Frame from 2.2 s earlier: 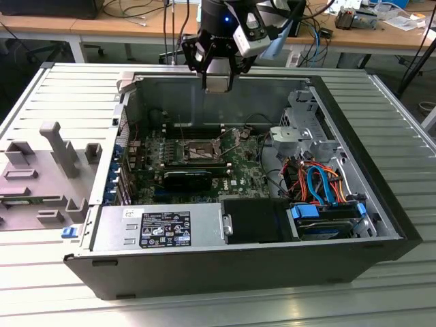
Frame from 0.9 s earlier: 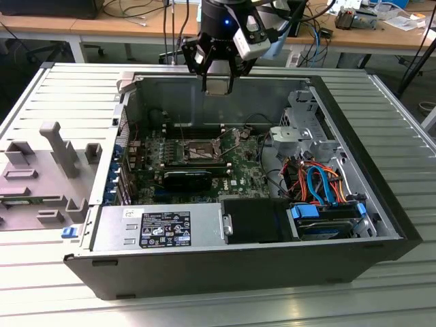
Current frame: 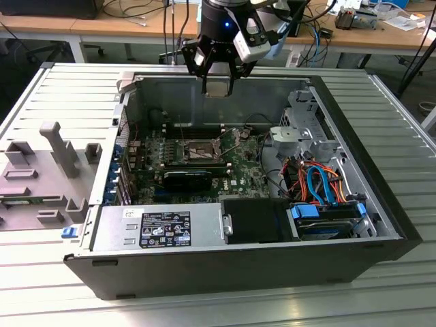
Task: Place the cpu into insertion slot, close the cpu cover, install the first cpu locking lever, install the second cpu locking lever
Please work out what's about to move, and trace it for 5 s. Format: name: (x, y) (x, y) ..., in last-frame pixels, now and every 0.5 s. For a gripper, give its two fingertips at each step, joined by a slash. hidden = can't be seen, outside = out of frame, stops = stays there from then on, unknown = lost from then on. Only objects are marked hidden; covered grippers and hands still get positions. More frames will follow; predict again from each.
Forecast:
silver CPU: (217, 89) (217, 91) (217, 93) (217, 94) (217, 95) (217, 95) (217, 96) stops
gripper: (227, 93)/(205, 92) (227, 94)/(205, 94) (227, 96)/(205, 95) (227, 97)/(205, 96) (227, 98)/(205, 97) (227, 99)/(205, 98) (227, 99)/(205, 99) stops

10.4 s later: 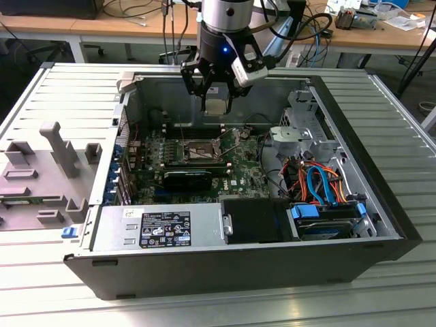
silver CPU: (216, 107) (215, 107) (215, 108) (215, 109) (215, 110) (215, 111) (214, 111) (214, 112) stops

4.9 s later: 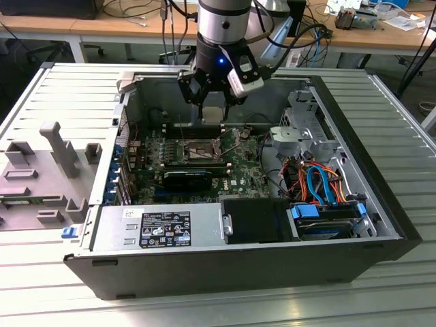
silver CPU: (213, 115) (213, 116) (213, 117) (212, 117) (212, 118) (212, 119) (212, 120) (212, 121) stops
gripper: (223, 118)/(202, 118) (223, 119)/(201, 118) (223, 120)/(201, 119) (222, 120)/(201, 120) (222, 121)/(201, 121) (222, 122)/(201, 122) (222, 123)/(201, 123) (222, 124)/(201, 124) stops

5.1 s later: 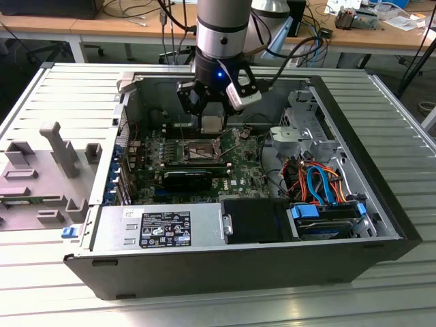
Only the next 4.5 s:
gripper: (222, 127)/(201, 127) (222, 128)/(201, 128) (222, 129)/(201, 129) (222, 130)/(201, 130) (221, 131)/(201, 131) (220, 132)/(199, 132) (220, 136)/(199, 136) stops

